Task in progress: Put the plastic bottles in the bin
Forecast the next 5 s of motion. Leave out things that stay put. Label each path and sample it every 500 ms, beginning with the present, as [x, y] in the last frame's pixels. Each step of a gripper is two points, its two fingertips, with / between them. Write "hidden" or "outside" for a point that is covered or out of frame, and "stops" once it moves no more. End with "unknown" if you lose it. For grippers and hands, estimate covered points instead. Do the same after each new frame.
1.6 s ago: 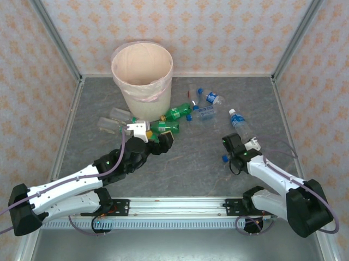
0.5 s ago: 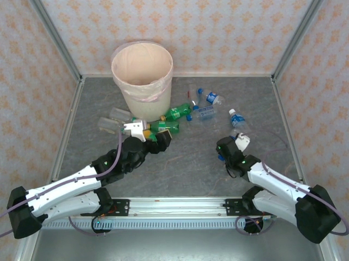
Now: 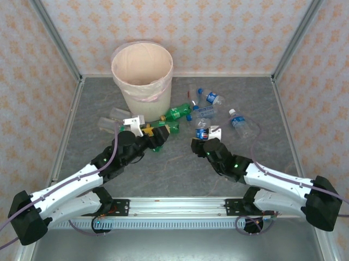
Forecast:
clear Pepsi bottle with blue cap: [202, 132] [187, 135] [175, 136] [175, 130] [158, 99] [136, 67] hidden hidden hidden hidden hidden
robot's left gripper: [154, 128]/[167, 126] [168, 129]/[178, 129] [173, 131]/[181, 131] [173, 125]/[179, 125] [156, 89]/[166, 88] [122, 57]/[133, 51] [122, 59]/[135, 52] [122, 65]/[139, 56] [138, 93]/[155, 89] [142, 113]/[157, 110] [140, 116]/[155, 113]
robot's right gripper: [195, 139]/[205, 138] [174, 145]/[184, 141] [169, 146]/[179, 141] [167, 146]/[186, 137] [183, 143]/[202, 137] [192, 141]/[211, 136] [197, 141]/[216, 137] [213, 134]/[233, 138] [231, 122]/[249, 133] [236, 116]/[251, 128] [234, 110]/[249, 121]

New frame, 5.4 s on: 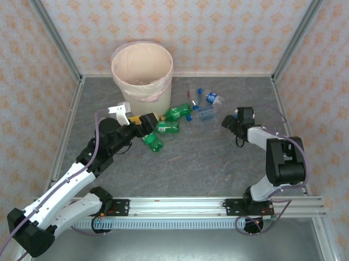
blue-label water bottle with white cap: [240, 123] [238, 123] [227, 119] [200, 121] [182, 127] [172, 135] [171, 130] [163, 100] [145, 66] [139, 76] [142, 87]
robot's left gripper: [141, 116]/[155, 114] [142, 117]/[156, 114] [144, 116]/[157, 111] [152, 115]/[162, 111] [161, 116]/[169, 113] [163, 116]/[167, 114] [162, 111]/[165, 110] [148, 79]/[152, 77] [124, 47]/[128, 44] [119, 50]/[128, 44] [111, 58]/[128, 47]
robot's right gripper: [227, 123]/[241, 131] [229, 127]/[238, 132] [224, 125]/[234, 130] [198, 130]/[208, 129] [172, 140]/[183, 134] [169, 143]/[179, 137] [168, 143]/[188, 133] [183, 139]/[203, 132] [192, 140]/[211, 134] stops

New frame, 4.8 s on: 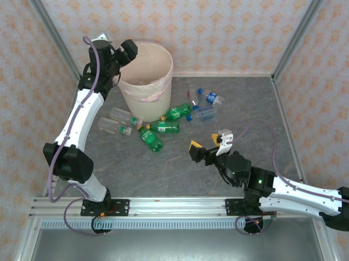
clear bottle with green neck band: [113, 126] [113, 126] [113, 126] [113, 126] [113, 126] [114, 127] [111, 122] [104, 107] [109, 88] [124, 73] [133, 73]
robot's left gripper: [116, 54]/[131, 44] [102, 72]/[119, 59] [89, 115]/[104, 101] [90, 131]/[99, 117] [94, 126]/[103, 113] [100, 129]/[107, 119] [97, 122]/[103, 112] [85, 106]/[92, 96] [86, 77]/[93, 66] [109, 51]/[120, 42] [117, 49]/[130, 44]
robot's right gripper: [193, 141]/[212, 135] [190, 142]/[209, 136] [188, 142]/[207, 136] [188, 143]/[207, 136] [188, 142]/[207, 136] [189, 142]/[208, 136] [189, 142]/[208, 136] [185, 145]/[203, 138] [189, 141]/[205, 134] [196, 138]/[211, 132] [196, 139]/[211, 133]

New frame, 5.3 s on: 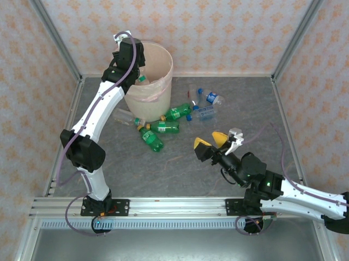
clear bottle with green neck band: [138, 73] [142, 84] [143, 87] stops
clear bottle with green neck band: [128, 117] [128, 117] [128, 117] [128, 117] [128, 117] [128, 117] [128, 117] [126, 120] [122, 120] [115, 115] [109, 111]
robot's left gripper: [121, 53]/[134, 50] [115, 54]/[137, 48] [103, 82]/[125, 73] [88, 117]/[105, 103] [102, 125]/[113, 111] [112, 121]/[121, 107] [113, 121]/[121, 107] [116, 121]/[122, 111] [111, 120]/[116, 110] [107, 118]/[111, 107] [100, 115]/[103, 104]
robot's right gripper: [197, 138]/[213, 133] [197, 140]/[212, 135] [194, 141]/[210, 136] [192, 141]/[208, 136] [193, 141]/[209, 135] [193, 141]/[209, 135] [192, 141]/[209, 136] [184, 147]/[201, 140] [180, 148]/[197, 141] [177, 151]/[193, 143] [175, 149]/[192, 141]

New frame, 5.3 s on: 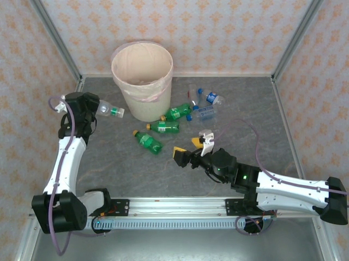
clear bottle with green neck band: [105, 108] [117, 88] [128, 67] [139, 62] [139, 79] stops
green bottle with yellow cap: [148, 142] [148, 141] [149, 141] [151, 139] [152, 137] [152, 137] [152, 137] [152, 137] [151, 138] [152, 126] [155, 105]
robot's left gripper: [87, 109]/[91, 97] [70, 74]/[77, 62] [101, 50]/[112, 42] [119, 48]/[134, 41] [116, 49]/[138, 41] [112, 79]/[133, 70] [106, 107]/[124, 97] [102, 116]/[119, 106] [100, 119]/[117, 108] [100, 119]/[117, 109] [97, 119]/[114, 109]
robot's right gripper: [175, 147]/[192, 140] [177, 146]/[193, 139] [181, 140]/[198, 135] [180, 140]/[198, 135] [178, 141]/[196, 136] [172, 142]/[191, 137] [162, 142]/[179, 136] [149, 142]/[163, 134] [151, 146]/[163, 139] [152, 148]/[161, 142] [153, 130]/[164, 124]

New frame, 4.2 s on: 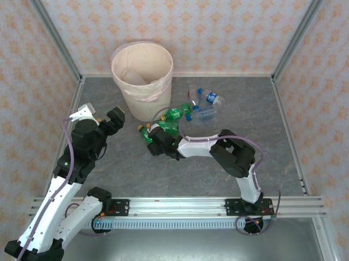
green bottle with yellow cap: [150, 139] [153, 118] [156, 97] [154, 65] [148, 43] [148, 58] [148, 76] [145, 75] stops
robot's left gripper: [100, 119]/[117, 109] [100, 119]/[117, 109] [97, 119]/[113, 109] [101, 116]/[117, 107] [103, 114]/[120, 106] [102, 114]/[119, 106] [102, 114]/[118, 107] [102, 114]/[118, 107] [109, 114]/[126, 108] [119, 113]/[136, 109] [132, 117]/[150, 115]
robot's right gripper: [152, 146]/[162, 140] [151, 144]/[161, 137] [155, 117]/[167, 112] [153, 78]/[168, 75] [145, 57]/[159, 55] [143, 56]/[156, 54] [137, 58]/[160, 55] [139, 57]/[162, 54] [159, 61]/[184, 59] [199, 81]/[220, 85] [209, 95]/[225, 105]

